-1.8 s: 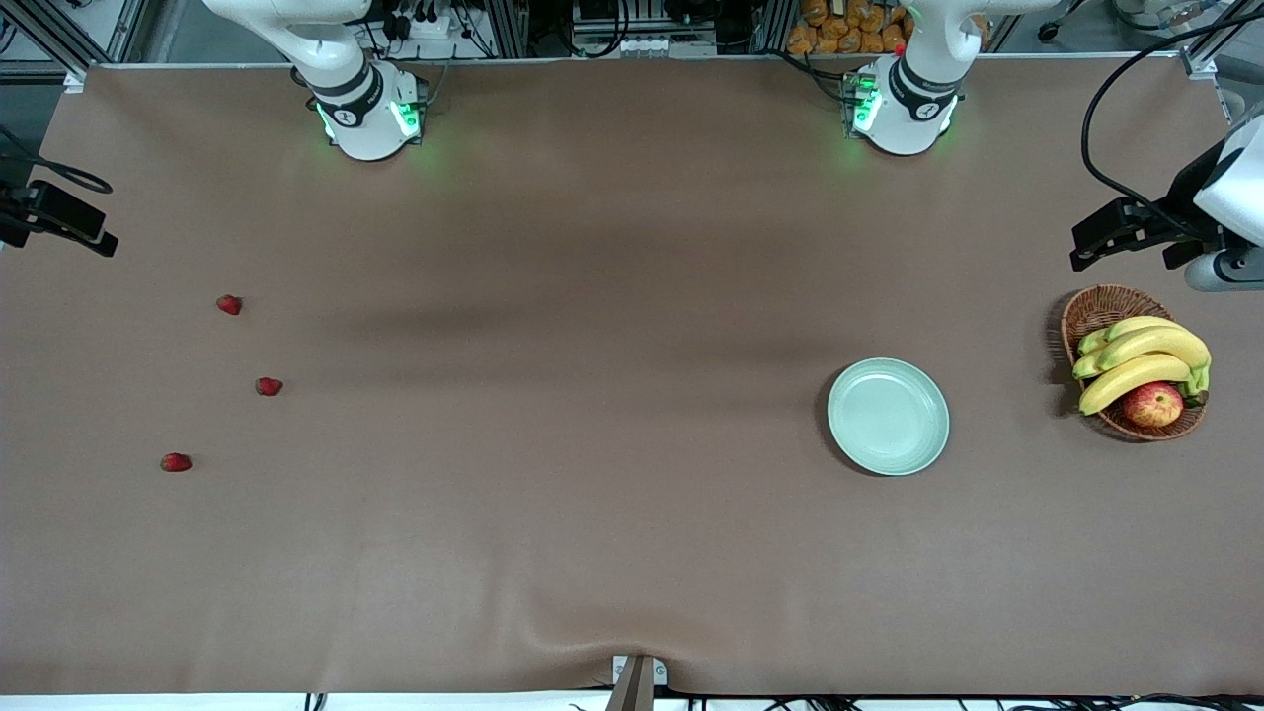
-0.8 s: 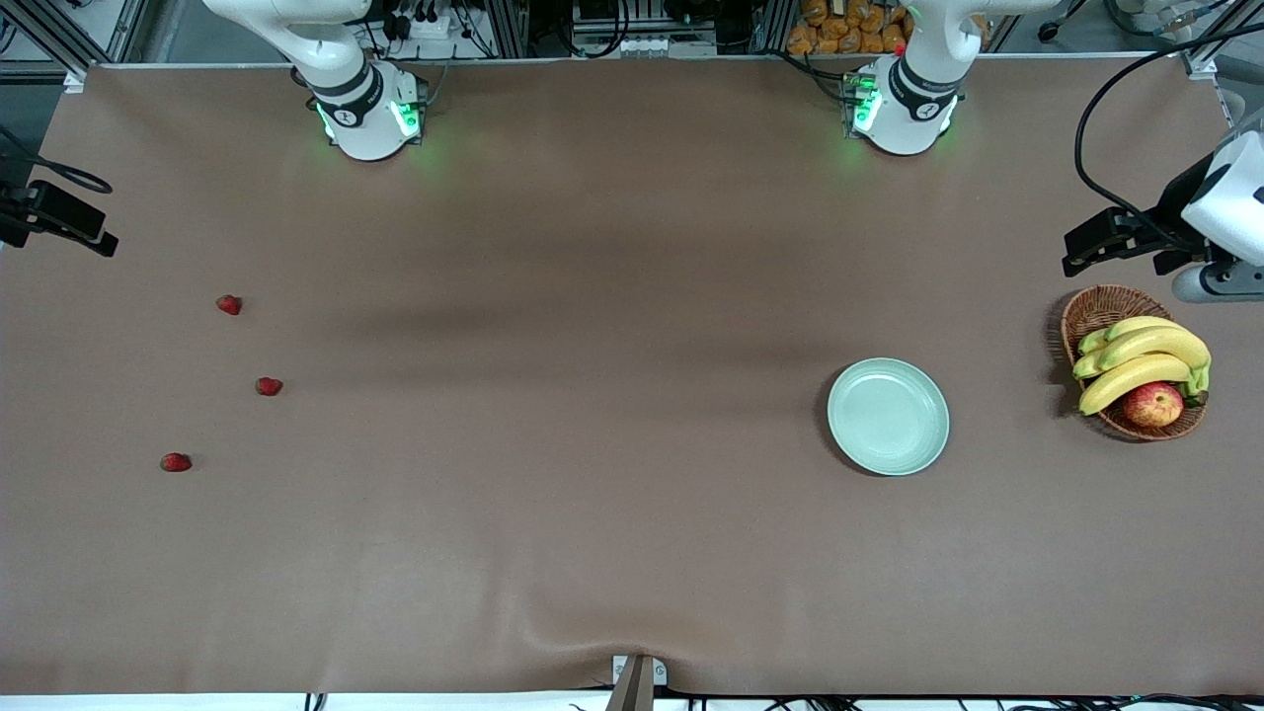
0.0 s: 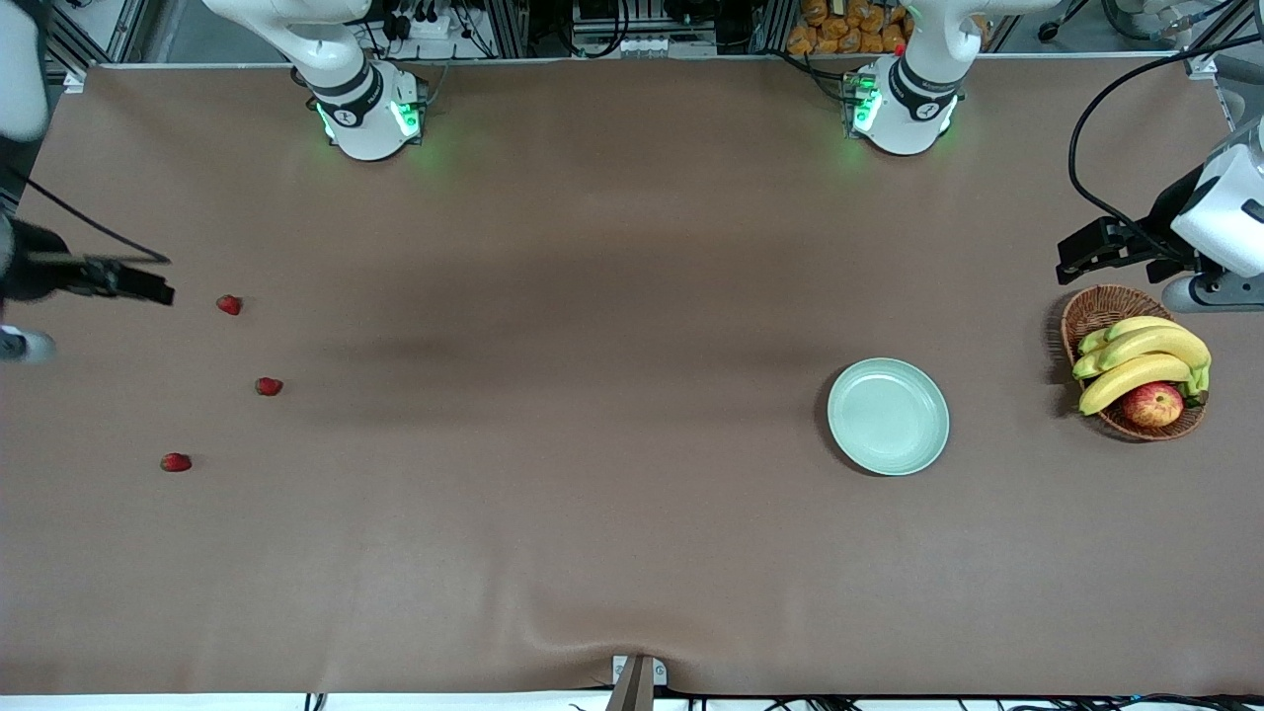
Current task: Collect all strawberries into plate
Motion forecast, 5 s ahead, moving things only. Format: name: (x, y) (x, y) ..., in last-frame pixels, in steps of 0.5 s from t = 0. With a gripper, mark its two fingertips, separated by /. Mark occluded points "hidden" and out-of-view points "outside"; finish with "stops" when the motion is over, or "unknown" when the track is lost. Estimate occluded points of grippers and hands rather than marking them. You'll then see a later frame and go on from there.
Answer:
red strawberry: (269, 387) (269, 387) (269, 387) (269, 387) (269, 387) (272, 395) (275, 402) (368, 415) hidden hidden hidden
robot's left gripper: (1062, 278)/(1145, 276) (1060, 283)/(1143, 281) (1057, 293)/(1140, 292) (1057, 296)/(1140, 295) (1053, 305)/(1136, 303) (1051, 311)/(1132, 309) (1044, 319)/(1125, 318) (1031, 327)/(1110, 327) (1022, 343)/(1100, 343) (987, 355)/(1061, 349) (899, 355)/(968, 341)
robot's right gripper: (96, 288)/(169, 296) (141, 351)/(200, 357) (199, 369)/(252, 372) (238, 381)/(286, 384) (244, 382)/(292, 385) (253, 381)/(282, 383) (260, 388)/(279, 389) (337, 427)/(358, 422) (540, 423)/(558, 413) (646, 405)/(662, 394) (637, 419)/(673, 396)

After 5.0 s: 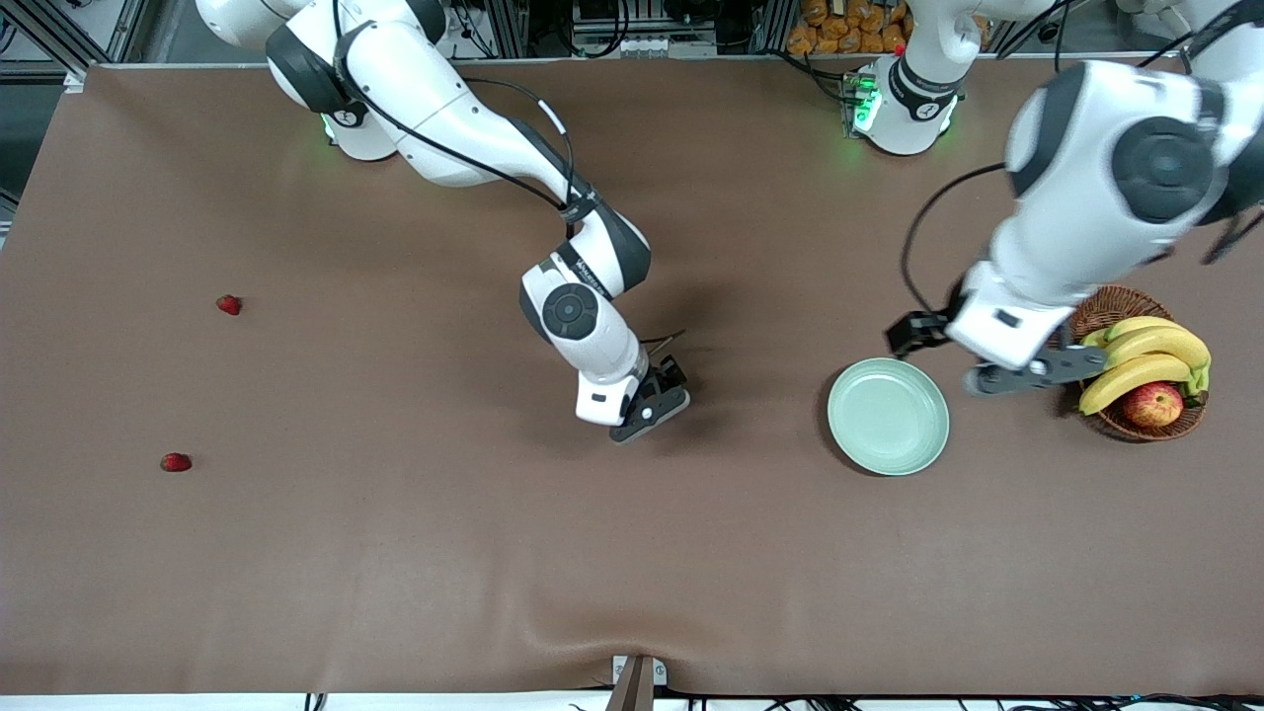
red strawberry: (229, 304) (229, 304) hidden hidden (229, 304) (229, 304) (229, 304) (229, 304) (229, 304) (240, 369) hidden
robot's left gripper: (900, 355)/(969, 341) (760, 352)/(818, 324) (664, 390)/(712, 360) (647, 415)/(694, 391) (658, 415)/(699, 401) (662, 414)/(695, 403) (670, 418)/(687, 414) (732, 436)/(750, 432) (829, 401)/(848, 399) (877, 403)/(895, 402) (887, 410)/(922, 406)
robot's right gripper: (637, 419)/(673, 396) (520, 433)/(574, 411) (402, 418)/(460, 409) (271, 375)/(328, 372) (169, 343)/(221, 338) (180, 328)/(227, 315) (200, 313)/(245, 301) (210, 304)/(249, 293) (223, 299)/(239, 295) (227, 359)/(243, 352) (339, 438)/(354, 425)

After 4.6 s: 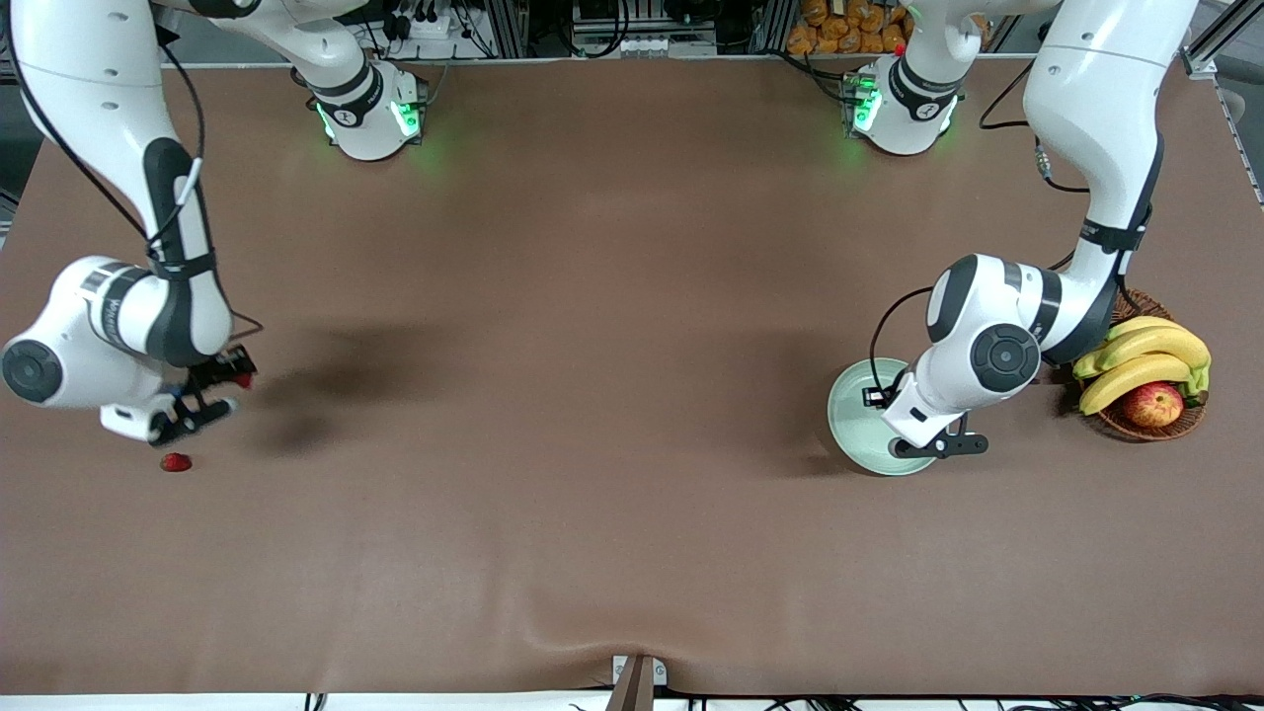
red strawberry: (241, 377) hidden hidden hidden hidden hidden (622, 417) hidden hidden hidden hidden
robot's left gripper: (879, 404)/(897, 403) (886, 409)/(926, 404) (839, 404)/(894, 390) (766, 406)/(817, 388) (733, 408)/(778, 389) (664, 418)/(702, 399) (626, 428)/(660, 413) (615, 427)/(648, 414) (609, 433)/(639, 422) (605, 427)/(629, 418) (616, 434)/(632, 427)
robot's right gripper: (233, 372)/(249, 364) (356, 443)/(371, 430) (530, 438)/(544, 425) (613, 411)/(627, 397) (526, 447)/(571, 413) (320, 467)/(375, 448) (164, 458)/(217, 444) (124, 472)/(176, 444) (139, 488)/(183, 448) (147, 486)/(183, 451) (164, 483)/(179, 468)

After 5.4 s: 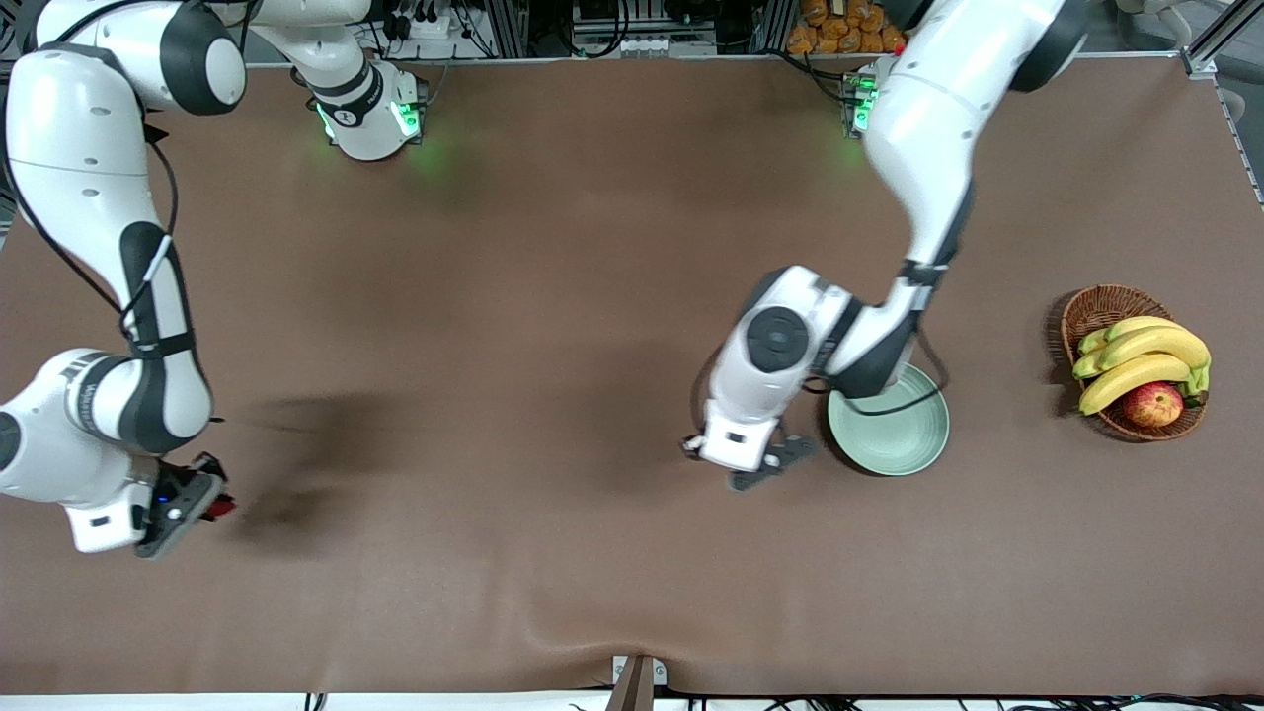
red strawberry: (219, 506) (382, 502) hidden hidden hidden (632, 403) hidden hidden hidden hidden hidden
robot's left gripper: (704, 455)/(721, 446) (842, 429)/(859, 423) (888, 412)/(906, 406) (896, 412)/(921, 404) (879, 416)/(929, 401) (817, 421)/(869, 404) (699, 428)/(746, 407) (637, 432)/(665, 403) (625, 421)/(647, 391) stops
robot's right gripper: (210, 516)/(224, 499) (369, 520)/(380, 501) (551, 453)/(564, 437) (622, 407)/(636, 394) (595, 433)/(626, 406) (448, 468)/(503, 438) (262, 427)/(325, 411) (124, 320)/(194, 310) (83, 246)/(155, 247) (67, 237)/(144, 240) (59, 235)/(138, 234)

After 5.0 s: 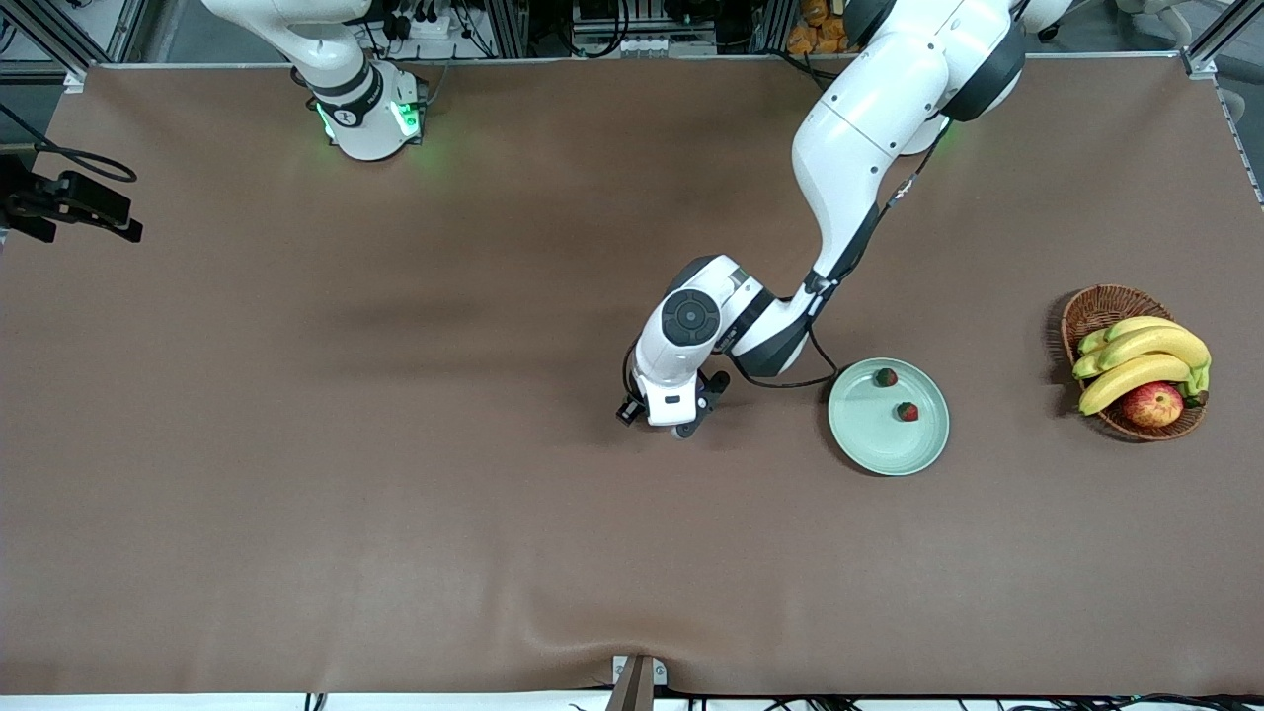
robot's left gripper: (628, 416)/(647, 391) (626, 416)/(644, 393) (627, 410)/(638, 397) (645, 430)/(656, 415) (725, 434)/(739, 418) (823, 409)/(842, 399) (869, 406)/(889, 401) (858, 424)/(876, 420) (845, 427)/(894, 416) (891, 407)/(951, 393) (985, 367)/(1058, 352)
robot's right gripper: (59, 235)/(138, 235) (59, 235)/(138, 233) (35, 233)/(117, 233) (32, 237)/(113, 239) (20, 237)/(101, 240) (20, 237)/(102, 240) (23, 234)/(104, 237) (26, 231)/(107, 234) stops

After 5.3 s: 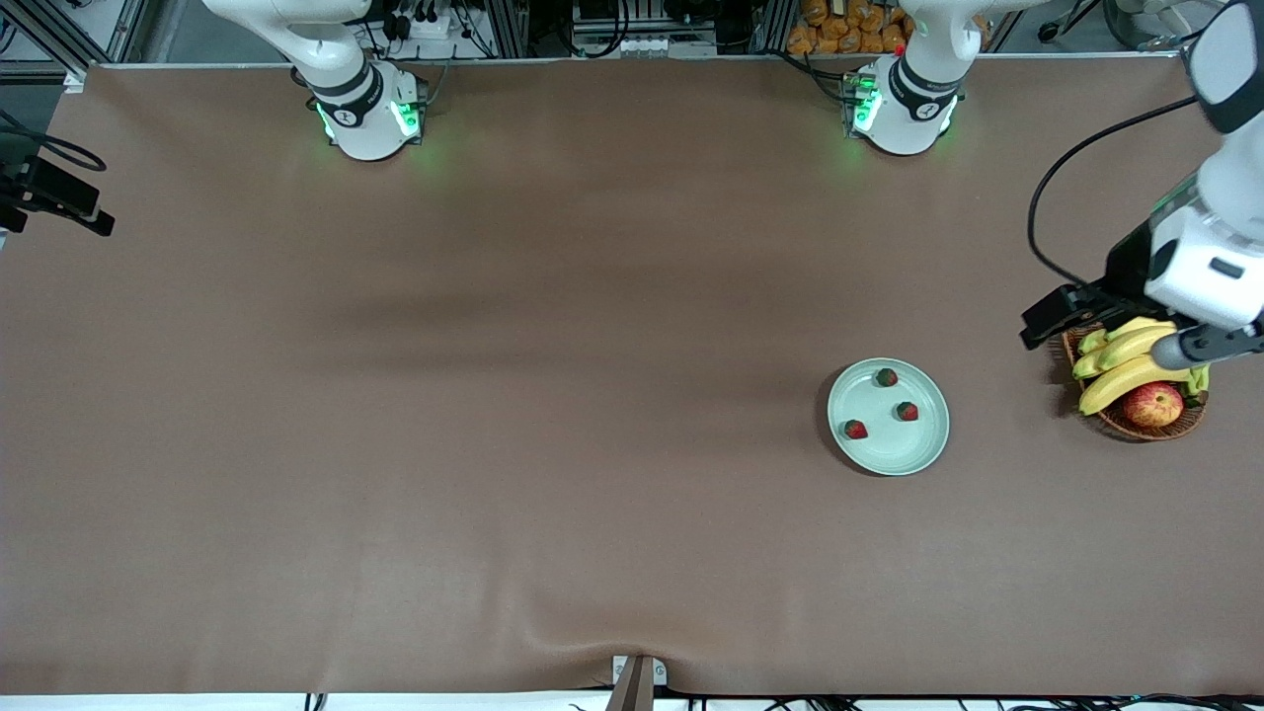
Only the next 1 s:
robot's left gripper: (1028, 343)/(1100, 326) (1043, 313)/(1118, 295) (1103, 271)/(1185, 260)

